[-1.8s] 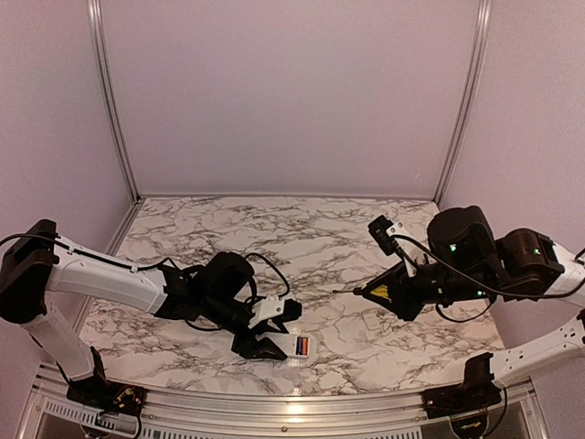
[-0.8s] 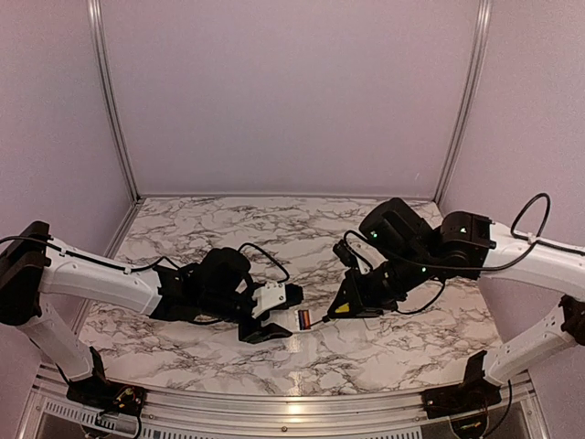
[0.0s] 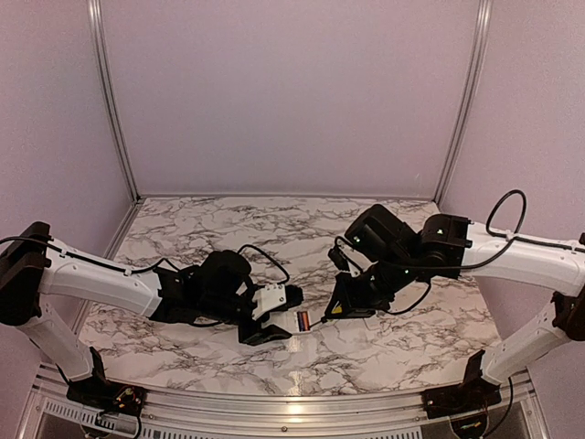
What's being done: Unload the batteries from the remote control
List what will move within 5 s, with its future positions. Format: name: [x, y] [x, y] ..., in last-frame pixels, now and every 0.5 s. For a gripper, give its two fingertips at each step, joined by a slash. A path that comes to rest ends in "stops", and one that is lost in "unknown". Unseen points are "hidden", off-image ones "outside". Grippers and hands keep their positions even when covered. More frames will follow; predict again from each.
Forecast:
white remote control: [278, 324] [279, 326] [275, 335] [271, 345] [268, 353] [267, 355] [269, 354] [278, 349] [286, 344] stops
yellow-handled screwdriver: [332, 313] [330, 313] [325, 320] [319, 329] [315, 335] [314, 340] [315, 340] [321, 329] [328, 319] stops
black battery: [300, 321] [301, 323] [297, 332] [293, 343] [290, 351] [296, 377] [306, 409] [310, 416] stops
orange battery: [305, 321] [305, 322] [302, 332] [298, 342] [294, 350] [293, 353] [295, 351] [302, 344] [309, 336] stops
robot's left gripper: [286, 313]/[289, 336] [286, 315]/[290, 338] [283, 320]/[287, 342] [279, 338]/[282, 358] [276, 345]/[279, 365] [276, 346]/[279, 366] [276, 345]/[280, 365] [284, 337]/[290, 356] [289, 333]/[297, 351] stops
robot's right gripper: [327, 314]/[332, 314] [324, 314]/[328, 314] [320, 319]/[324, 319] [311, 338]/[315, 337] [308, 346]/[312, 346] [305, 352]/[308, 351] [305, 347]/[309, 347] [312, 334]/[316, 333] [326, 322]/[330, 321] [321, 319]/[326, 318] [322, 324]/[326, 323]

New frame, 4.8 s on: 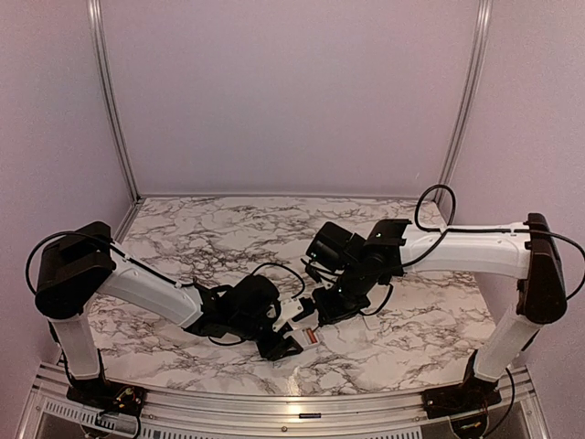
white remote control: [290, 343] [290, 343] [290, 344] [284, 344] [281, 345] stops
yellow-handled screwdriver: [327, 317] [329, 320] [329, 322] [325, 325] [321, 326] [320, 326] [319, 325] [319, 325] [319, 325] [321, 326] [321, 332]
orange battery: [312, 336] [312, 336] [311, 337] [305, 337] [302, 338] stops
robot's left gripper: [292, 334]/[300, 351] [292, 334]/[301, 351] [292, 334]/[301, 350] [289, 333]/[298, 350] [281, 334]/[291, 352] [272, 315]/[290, 346] [260, 316]/[279, 347] [264, 332]/[276, 365] [269, 336]/[278, 361] [272, 339]/[279, 358] [269, 336]/[275, 356]
robot's right gripper: [321, 322]/[325, 320] [322, 326]/[326, 325] [323, 327]/[327, 326] [322, 330]/[326, 328] [316, 330]/[320, 329] [315, 330]/[320, 328] [315, 330]/[319, 328] [315, 330]/[319, 328] [315, 330]/[320, 328] [316, 331]/[321, 329] [316, 337]/[320, 335]

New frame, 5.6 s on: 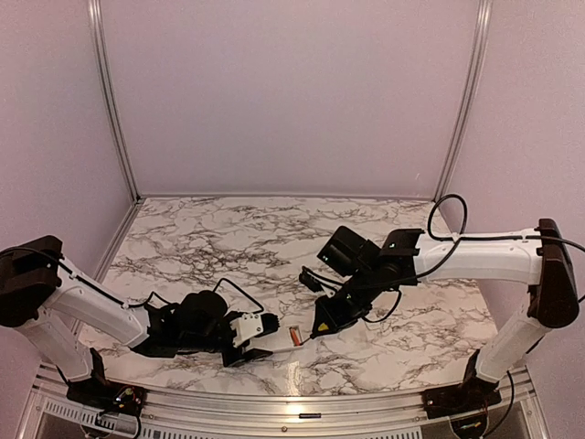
white remote control: [271, 340] [271, 336] [275, 328] [277, 327] [279, 325] [278, 331] [279, 337] [280, 341] [283, 340] [288, 343] [277, 333]
yellow-handled screwdriver: [321, 329] [323, 326] [321, 310] [327, 299] [331, 302] [329, 313] [330, 322] [332, 325] [334, 323] [330, 309] [326, 281]
orange battery: [295, 337] [295, 332] [300, 324] [302, 322] [303, 321] [302, 328] [300, 333] [302, 336] [304, 333] [292, 321] [286, 294]
robot's left gripper: [265, 330]/[270, 352] [264, 325]/[269, 347] [267, 318]/[272, 340] [269, 317]/[274, 339] [271, 316]/[276, 338] [271, 320]/[276, 341] [270, 330]/[275, 349] [272, 334]/[277, 351] [275, 334]/[280, 348] [279, 340]/[284, 352] [275, 331]/[281, 344]
robot's right gripper: [314, 333]/[318, 332] [316, 328]/[320, 327] [314, 311]/[317, 311] [320, 299]/[324, 298] [326, 302]/[330, 302] [324, 315]/[327, 314] [324, 326]/[327, 325] [324, 329]/[327, 329] [326, 325]/[329, 326] [322, 309]/[325, 309] [332, 293]/[336, 293]

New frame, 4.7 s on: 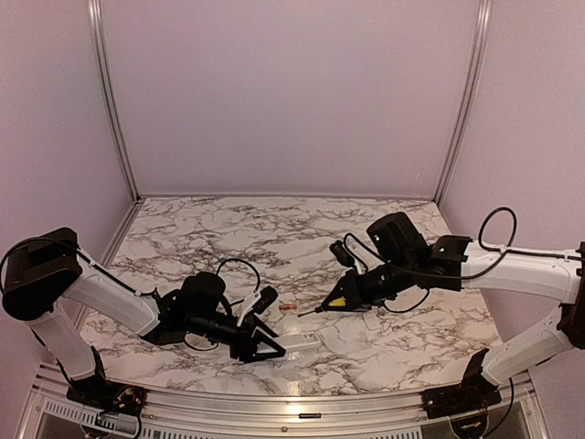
white remote control: [289, 344] [266, 322] [239, 303] [211, 293] [208, 298] [219, 294] [229, 293] stops
yellow-handled screwdriver: [329, 305] [323, 258] [312, 227] [296, 234] [298, 236] [301, 242] [308, 250] [310, 253] [311, 255] [310, 256] [310, 272]
orange battery: [288, 306] [284, 282] [281, 262] [279, 252] [277, 252] [275, 260] stops
robot's left gripper: [279, 341]/[284, 353] [266, 313]/[273, 328] [225, 299]/[238, 313] [198, 292]/[214, 302] [194, 296]/[212, 304] [210, 291]/[228, 298] [217, 292]/[237, 297] [213, 290]/[245, 297] [207, 284]/[240, 292] [198, 281]/[231, 289] [194, 278]/[227, 285]
robot's right gripper: [323, 306]/[326, 307] [331, 273]/[336, 273] [299, 232]/[303, 232] [290, 241]/[293, 241] [290, 242]/[293, 242] [295, 248]/[298, 248] [304, 255]/[307, 255] [305, 256]/[309, 256] [307, 258]/[310, 258] [305, 260]/[309, 260] [307, 275]/[314, 274]

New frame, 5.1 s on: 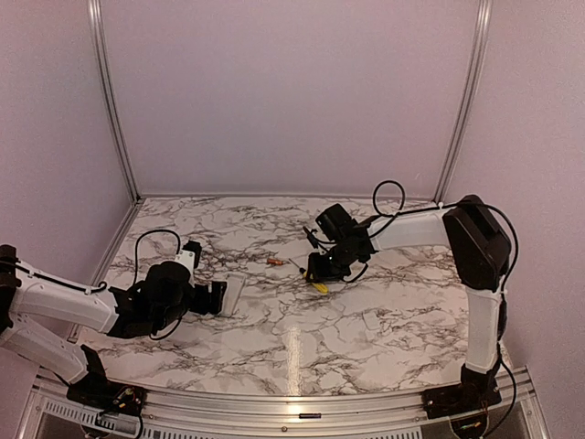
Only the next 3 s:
robot's left gripper: [191, 277]/[225, 284] [178, 269]/[213, 276] [138, 239]/[174, 247] [117, 244]/[150, 246] [122, 236]/[152, 236] [116, 235]/[146, 233] [115, 232]/[145, 230]
robot's right gripper: [308, 280]/[317, 280] [306, 281]/[333, 277] [332, 237]/[364, 231] [365, 231]/[399, 217] [369, 221]/[404, 211] [374, 223]/[409, 210] [411, 236]/[444, 229]

